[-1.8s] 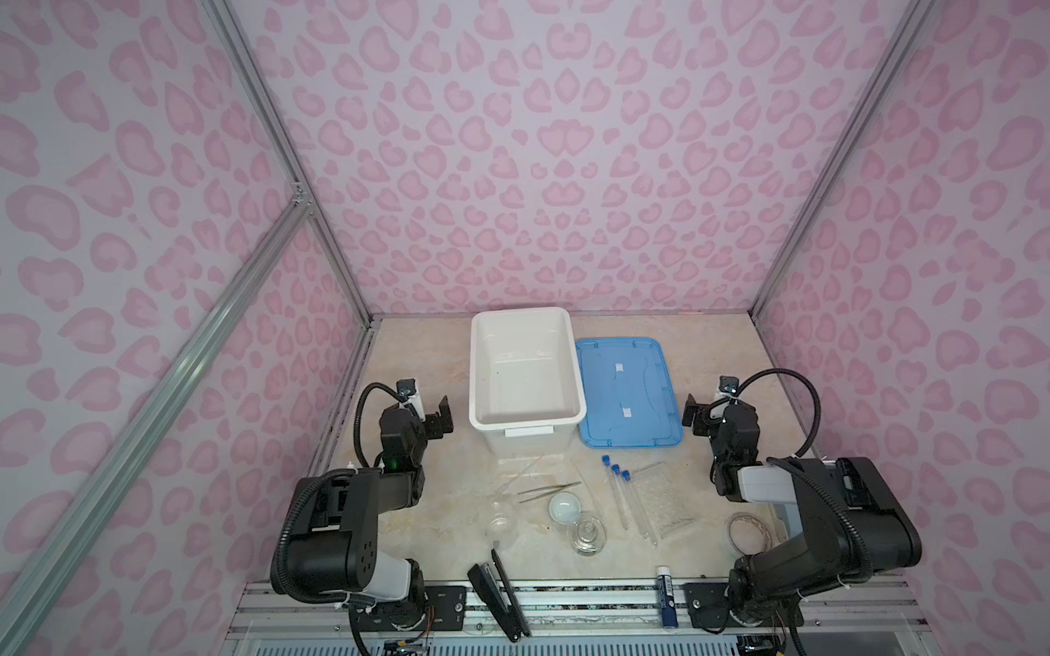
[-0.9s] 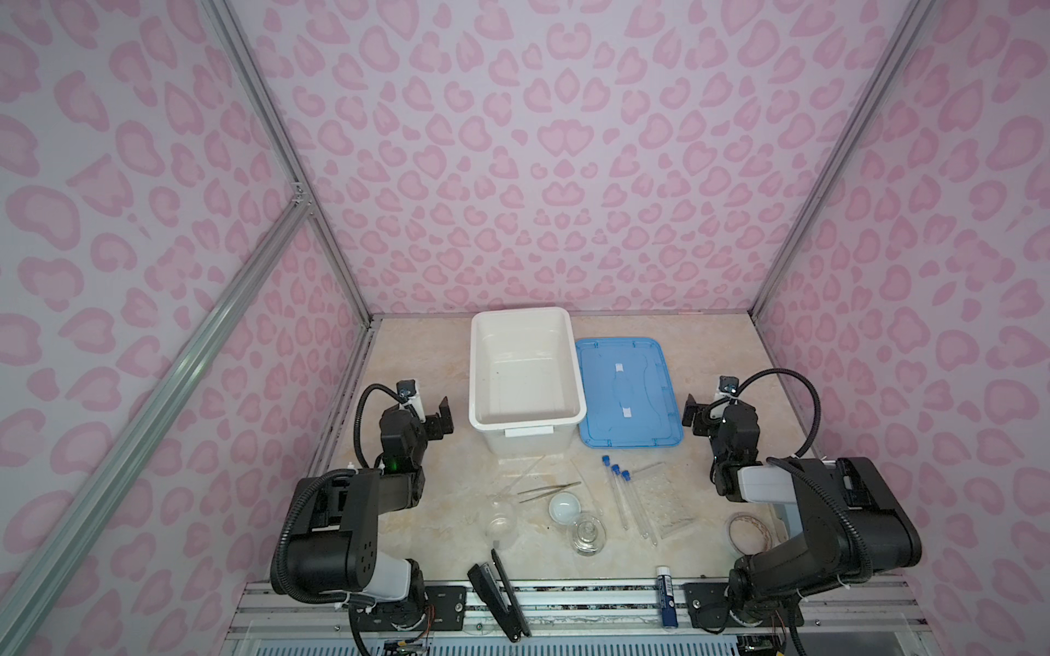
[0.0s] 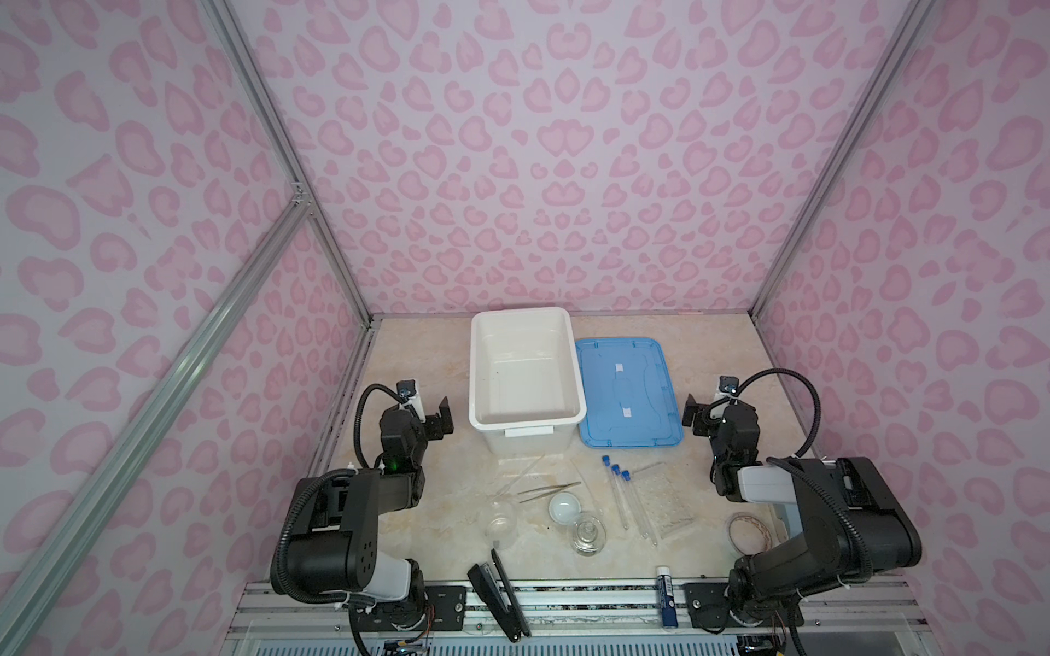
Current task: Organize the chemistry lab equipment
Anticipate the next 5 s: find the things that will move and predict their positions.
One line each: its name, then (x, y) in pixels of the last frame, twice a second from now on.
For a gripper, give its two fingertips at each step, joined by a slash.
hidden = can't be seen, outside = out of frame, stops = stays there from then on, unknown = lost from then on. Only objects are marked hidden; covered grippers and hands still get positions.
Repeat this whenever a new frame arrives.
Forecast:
blue-capped test tube: (615, 494) (615, 494) (615, 494) (615, 494) (615, 494) (615, 494) (609, 495) (603, 493) (603, 483) (615, 465) (625, 456)
robot's left gripper: (407, 403)/(446, 400) (375, 387)/(414, 373) (461, 383)/(502, 374) (574, 430)/(617, 439) (601, 473)/(632, 482) (603, 478)/(625, 485) (602, 484)/(617, 489) (603, 480)/(610, 482) (604, 473)/(610, 474) (619, 455)/(626, 458) (632, 454)/(638, 457)
robot's right gripper: (691, 397)/(734, 400) (706, 366)/(752, 374) (673, 363)/(709, 368) (658, 397)/(695, 399) (664, 418)/(699, 423) (663, 427)/(698, 433) (664, 426)/(698, 432) (665, 425)/(700, 430) (662, 425)/(696, 431) (639, 421)/(660, 426) (626, 426)/(637, 430)

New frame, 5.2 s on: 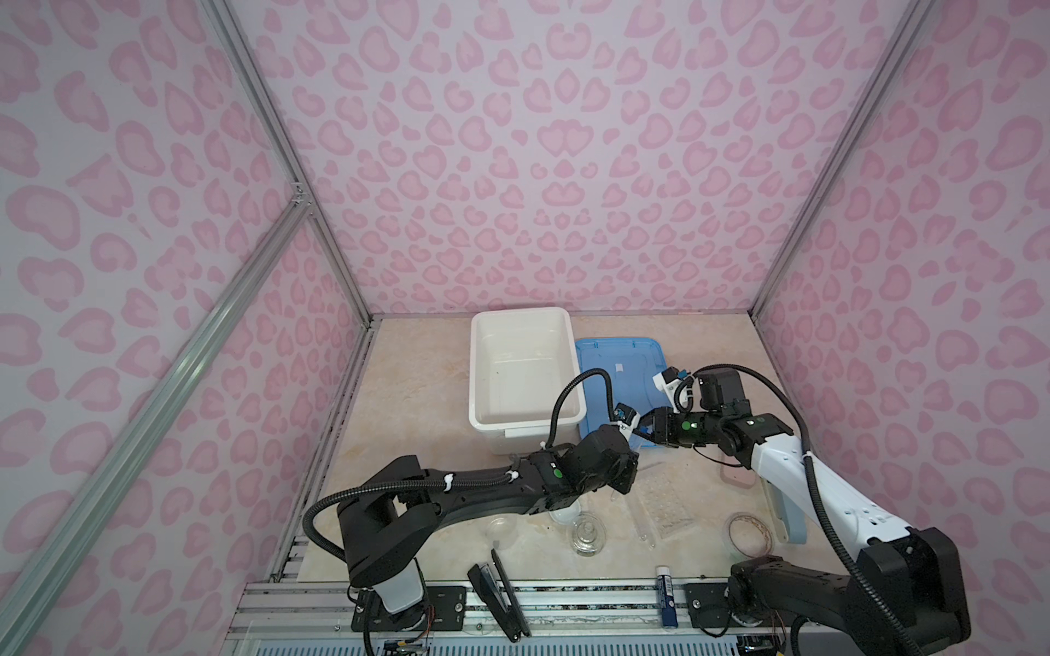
blue-capped test tube: (627, 454) (631, 453) (651, 447) (671, 455) (670, 460) (665, 463) stops
robot's left gripper: (632, 453)/(638, 456) (628, 453)/(640, 459) (620, 442)/(653, 456) (628, 464)/(660, 468) (631, 470)/(662, 473) (629, 471)/(659, 473) (619, 469)/(647, 472) (619, 477)/(639, 481) (619, 483)/(631, 486) (609, 488)/(621, 491) (612, 501)/(623, 504)
robot's right gripper: (628, 427)/(635, 429) (634, 429)/(638, 430) (659, 415)/(664, 415) (680, 426)/(688, 424) (681, 430)/(689, 429) (674, 436)/(682, 435) (666, 426)/(713, 425) (689, 397)/(734, 404) (685, 408)/(727, 414) stops

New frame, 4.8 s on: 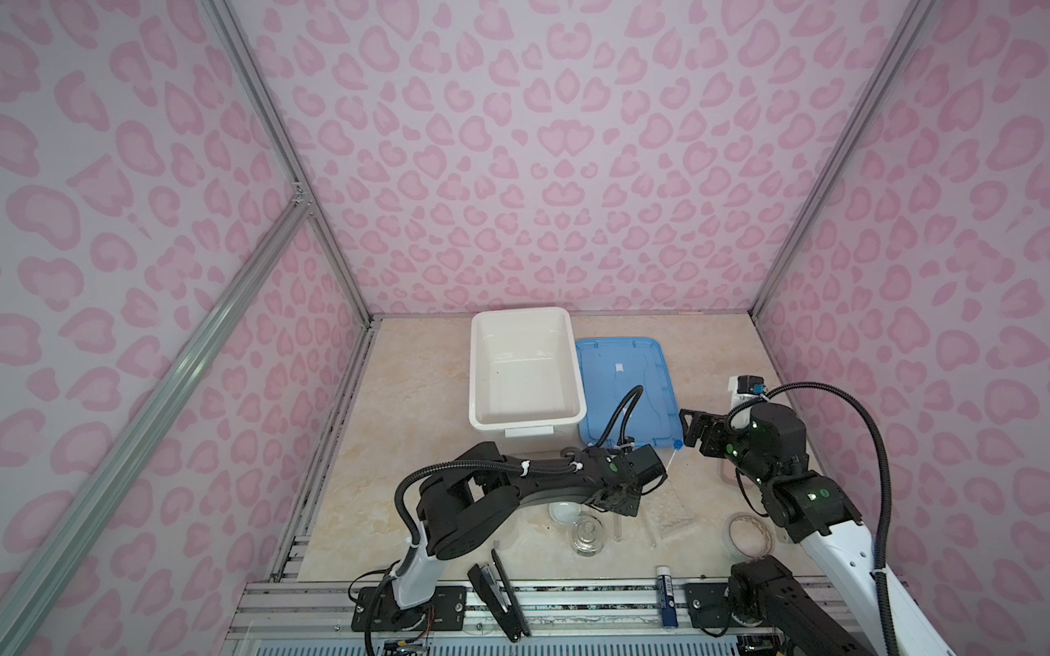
blue-capped test tube: (619, 507) (613, 504) (613, 486) (618, 452) (617, 442) (616, 440) (621, 442) (642, 447) (676, 461) (693, 475) (690, 478)
robot's left gripper: (612, 496)/(624, 500) (613, 502)/(620, 504) (612, 490)/(618, 491) (622, 455)/(628, 457) (625, 446)/(631, 449) (626, 447)/(632, 450) (628, 448)/(635, 451) (626, 446)/(646, 455) (629, 451)/(649, 459) (632, 457)/(652, 464) (635, 465)/(655, 472)
robot's right gripper: (682, 412)/(722, 418) (682, 411)/(722, 417) (678, 411)/(717, 416) (663, 397)/(693, 399) (629, 408)/(648, 407) (626, 410)/(635, 410) (629, 412)/(635, 412) (649, 408)/(655, 407) (690, 428)/(698, 427) (708, 442)/(716, 442) (706, 450)/(714, 451)

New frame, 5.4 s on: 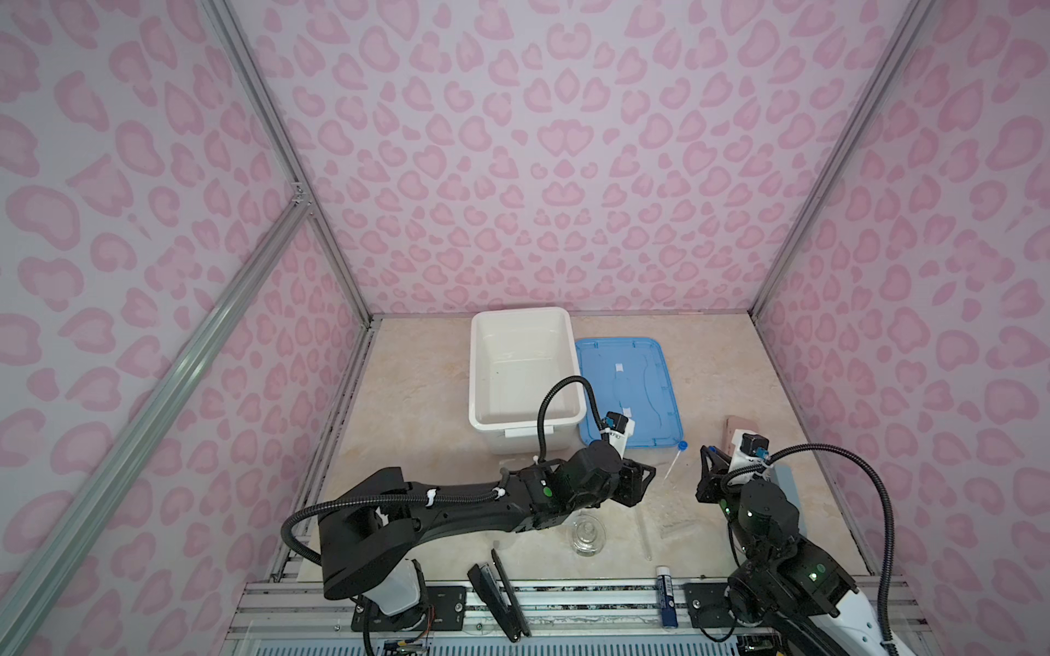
blue-capped test tube: (640, 518) (640, 518) (640, 518) (640, 518) (640, 518) (639, 520) (624, 520) (607, 500) (605, 502) (608, 509) (614, 486)
robot's left gripper: (636, 465)/(655, 472) (636, 466)/(655, 473) (634, 466)/(654, 473) (624, 469)/(655, 478) (622, 495)/(647, 505) (624, 505)/(646, 515) (622, 506)/(632, 511) (612, 488)/(619, 490) (608, 490)/(620, 494) (615, 507)/(620, 509) (621, 485)/(626, 487)
robot's right gripper: (702, 449)/(710, 449) (698, 448)/(706, 449) (692, 451)/(700, 451) (696, 446)/(737, 450) (716, 401)/(768, 411) (710, 402)/(755, 413) (705, 406)/(749, 417) (706, 408)/(750, 418) (706, 410)/(750, 420) (705, 411)/(748, 422) (699, 409)/(741, 417)

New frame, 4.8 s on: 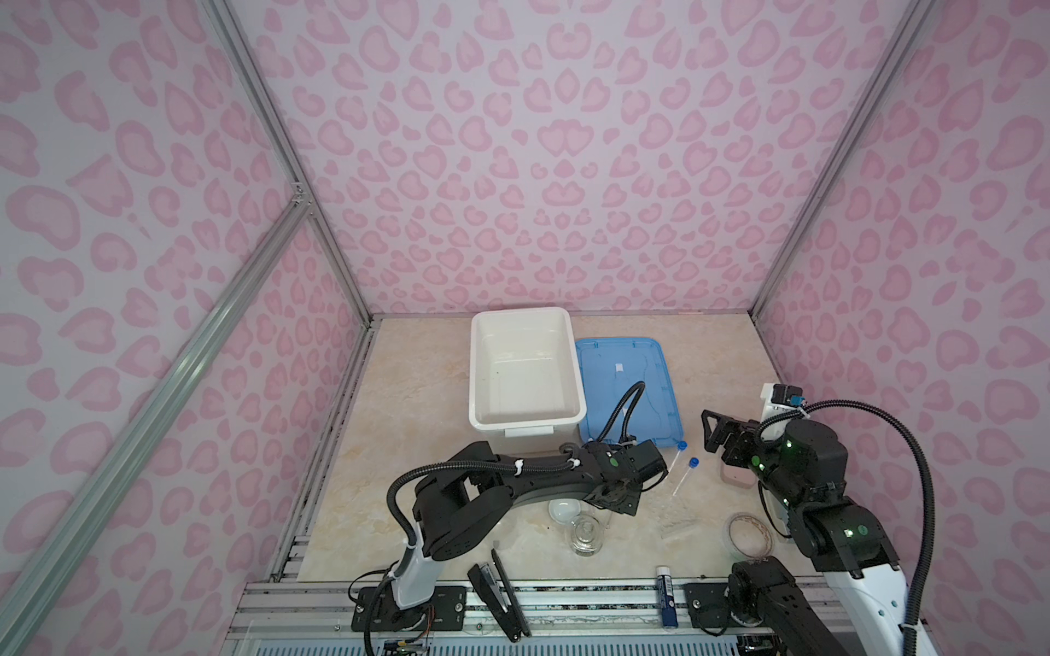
blue-capped test tube: (609, 503) (619, 463) (619, 445) (621, 443) (623, 440) (630, 441) (657, 461) (694, 477) (704, 483) stops
robot's left gripper: (616, 498)/(621, 499) (625, 453)/(630, 455) (617, 451)/(622, 455) (628, 452)/(633, 456) (627, 450)/(632, 453) (623, 447)/(637, 456) (604, 440)/(642, 464) (612, 448)/(649, 470) stops
robot's right gripper: (704, 412)/(747, 422) (684, 400)/(721, 406) (652, 402)/(676, 406) (634, 407)/(648, 409) (635, 406)/(641, 407) (638, 407)/(642, 408) (666, 422)/(671, 421) (709, 443)/(716, 443) (722, 449)/(729, 450) stops

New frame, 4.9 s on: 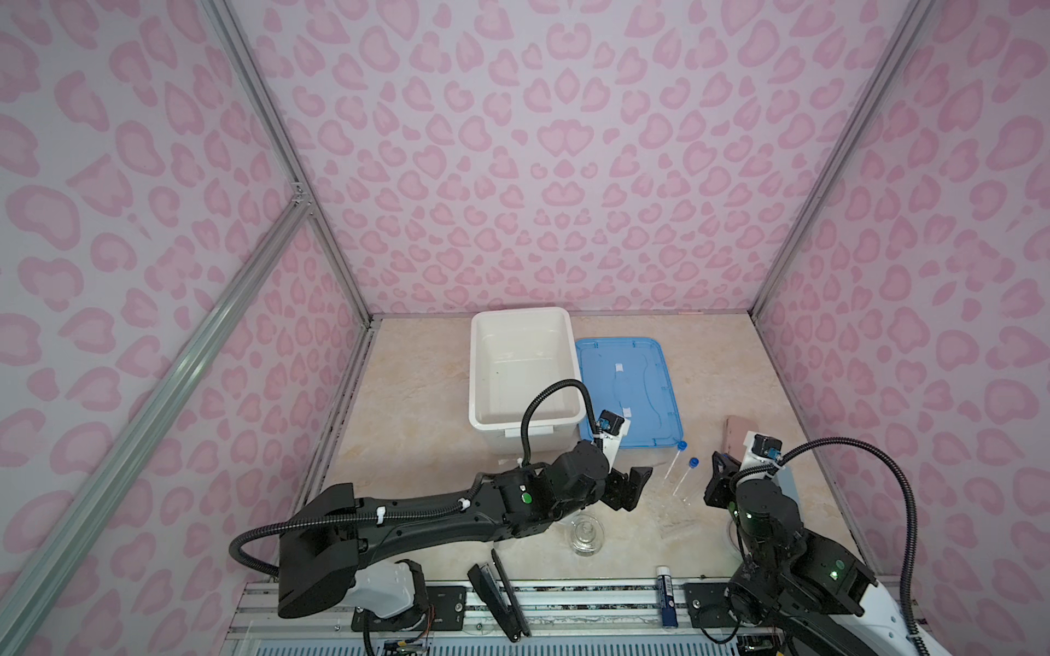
white plastic bin: (527, 379) (527, 379) (527, 379) (527, 379) (527, 379) (527, 379) (527, 379) (527, 379) (525, 376) (512, 379) (496, 387)
robot's left gripper: (616, 450)/(651, 471) (615, 450)/(650, 471) (615, 450)/(650, 471) (614, 454)/(649, 475) (620, 457)/(654, 477) (623, 439)/(660, 458) (519, 375)/(565, 375) (457, 383)/(490, 376) (467, 374)/(481, 370) (460, 380)/(465, 377) (454, 403)/(458, 399)
robot's right gripper: (715, 454)/(722, 456) (715, 456)/(722, 458) (713, 456)/(720, 458) (706, 456)/(713, 456) (695, 459)/(703, 459) (688, 452)/(734, 455) (694, 419)/(747, 422) (646, 378)/(694, 369) (639, 393)/(683, 382) (647, 395)/(690, 387) (619, 400)/(656, 388)

